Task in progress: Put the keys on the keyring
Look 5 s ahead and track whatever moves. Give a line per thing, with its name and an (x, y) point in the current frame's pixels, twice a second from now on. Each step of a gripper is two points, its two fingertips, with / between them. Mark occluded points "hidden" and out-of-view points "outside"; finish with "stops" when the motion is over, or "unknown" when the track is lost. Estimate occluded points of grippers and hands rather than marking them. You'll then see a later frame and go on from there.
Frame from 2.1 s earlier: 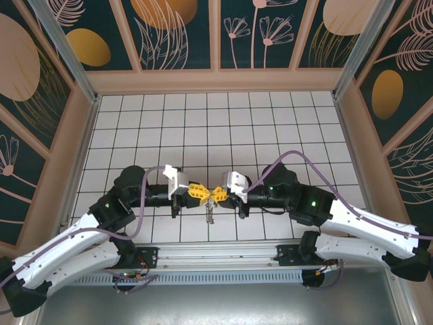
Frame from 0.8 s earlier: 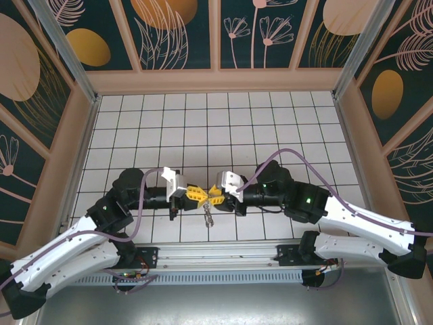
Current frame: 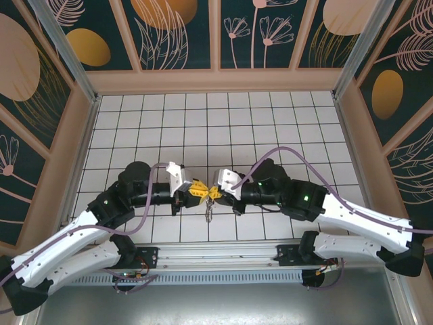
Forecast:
robot's right gripper: (211, 193)/(211, 193) (211, 195)/(211, 194) (209, 200)/(210, 194) (208, 199)/(208, 199) (209, 194)/(209, 194) (211, 194)/(211, 194) (212, 198)/(212, 193) (211, 197)/(211, 197) (211, 198)/(211, 196) (215, 199)/(217, 191) (214, 196)/(217, 186)

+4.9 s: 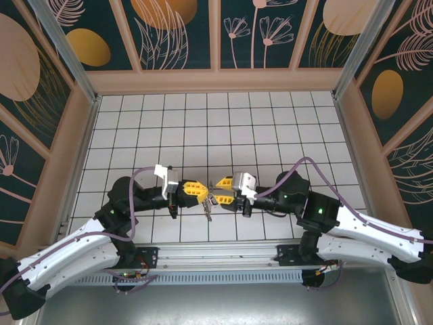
robot's right gripper: (215, 196)/(217, 186) (209, 196)/(211, 188) (212, 193)/(212, 193) (211, 192)/(211, 192) (210, 192)/(210, 192) (209, 194)/(209, 193) (207, 196)/(208, 191) (208, 198)/(209, 195) (207, 200)/(207, 197) (209, 193)/(209, 193) (211, 192)/(211, 192)

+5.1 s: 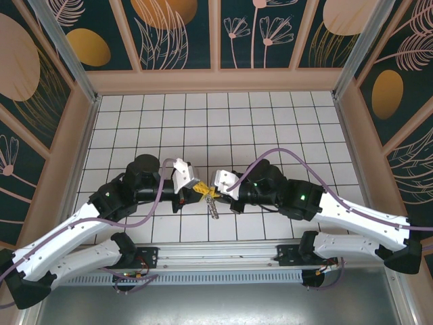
robot's right gripper: (211, 192)/(211, 192) (207, 194)/(207, 192) (206, 196)/(206, 193) (209, 192)/(210, 192) (209, 192)/(209, 192) (209, 195)/(209, 193) (209, 197)/(210, 195) (214, 198)/(217, 187) (210, 195)/(214, 183) stops

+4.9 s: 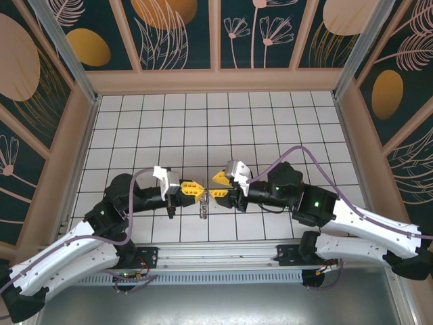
metal key holder plate with rings: (204, 200) (204, 200) (204, 200) (204, 200) (204, 200) (203, 200) (198, 199) (198, 198) (198, 201) (197, 204) (193, 206)
robot's right gripper: (210, 191)/(213, 180) (208, 190)/(209, 186) (207, 192)/(208, 190) (208, 191)/(208, 191) (212, 189)/(212, 189) (210, 187)/(210, 187) (207, 190)/(207, 190) (207, 189)/(207, 189) (207, 189)/(207, 189) (206, 192)/(206, 192) (206, 193)/(206, 193)

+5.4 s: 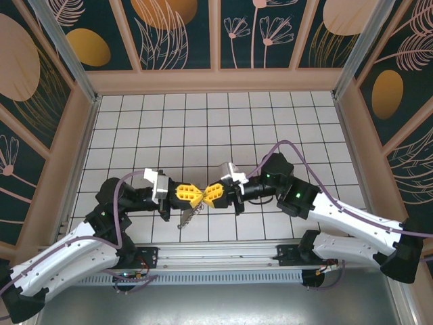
metal key holder plate with rings: (190, 209) (185, 205) (193, 207) (200, 208) (201, 208) (202, 208) (203, 207) (204, 207) (208, 203) stops
silver key with black tag: (206, 199) (205, 200) (205, 202) (206, 204) (206, 204) (205, 205) (207, 202) (210, 200) (213, 196) (213, 191) (214, 190)
robot's right gripper: (203, 199)/(203, 199) (201, 199)/(201, 199) (201, 201)/(201, 200) (205, 201)/(205, 201) (205, 202)/(205, 200) (206, 207)/(205, 197) (206, 210)/(205, 202) (209, 202)/(209, 202) (213, 195)/(213, 195) (210, 189)/(210, 189) (212, 188)/(212, 188)

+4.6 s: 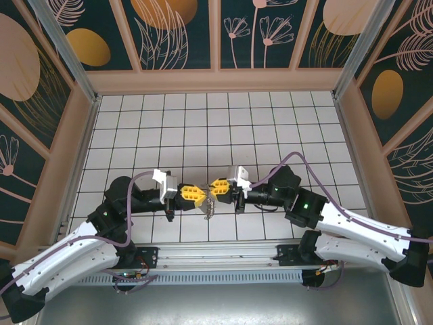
metal key holder plate with rings: (206, 202) (206, 201) (211, 192) (210, 185) (196, 161) (192, 160) (199, 168) (204, 175) stops
silver key with black tag: (212, 190) (214, 190) (213, 181) (206, 171) (197, 151) (196, 148) (214, 163) (223, 179) (223, 182) stops
robot's left gripper: (205, 195)/(205, 196) (204, 192)/(204, 192) (204, 184)/(205, 189) (190, 172)/(195, 179) (173, 171)/(181, 176) (163, 170)/(173, 174) (174, 171)/(184, 176) (176, 170)/(187, 175) (177, 169)/(190, 176) (165, 164)/(188, 171) (130, 158)/(156, 153)
robot's right gripper: (209, 189)/(209, 189) (213, 188)/(213, 188) (213, 180)/(213, 180) (211, 169)/(211, 169) (199, 153)/(199, 153) (192, 147)/(192, 147) (215, 166)/(215, 166) (223, 182)/(223, 182) (227, 181)/(234, 179) (249, 157)/(272, 151) (291, 151)/(314, 155)

